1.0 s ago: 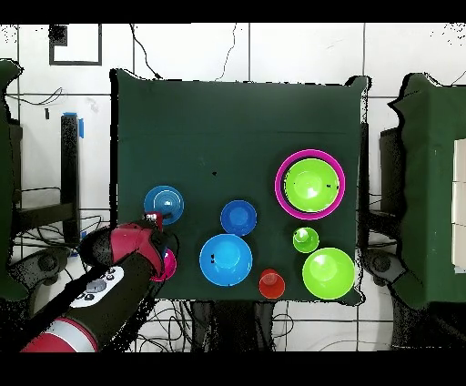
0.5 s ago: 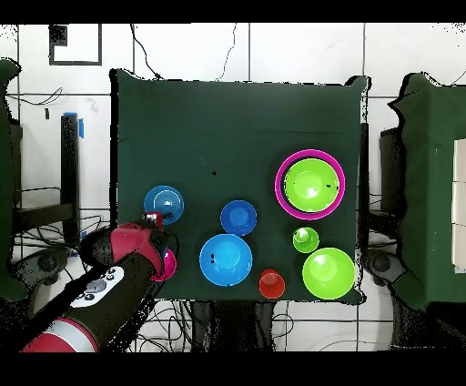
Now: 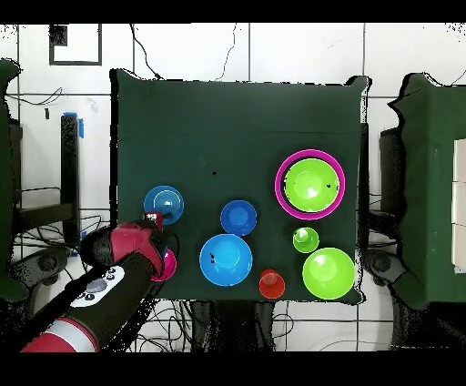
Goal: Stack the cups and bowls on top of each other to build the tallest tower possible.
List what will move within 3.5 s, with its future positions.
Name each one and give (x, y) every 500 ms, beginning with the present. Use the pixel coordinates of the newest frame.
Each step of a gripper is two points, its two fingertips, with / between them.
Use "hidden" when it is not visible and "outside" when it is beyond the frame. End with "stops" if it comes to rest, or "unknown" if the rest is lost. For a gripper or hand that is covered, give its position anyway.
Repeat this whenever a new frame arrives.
small teal-blue bowl: (164, 205) (163, 204) (164, 206) (162, 205) (154, 206) (148, 203) (151, 198) (154, 197)
robot gripper: (170, 216)/(164, 231) (169, 215)/(163, 230) (168, 218)/(164, 226) (165, 217)/(162, 224) (157, 220)/(154, 226) (154, 217)/(151, 223) (156, 213)/(153, 220) (159, 212)/(157, 219)

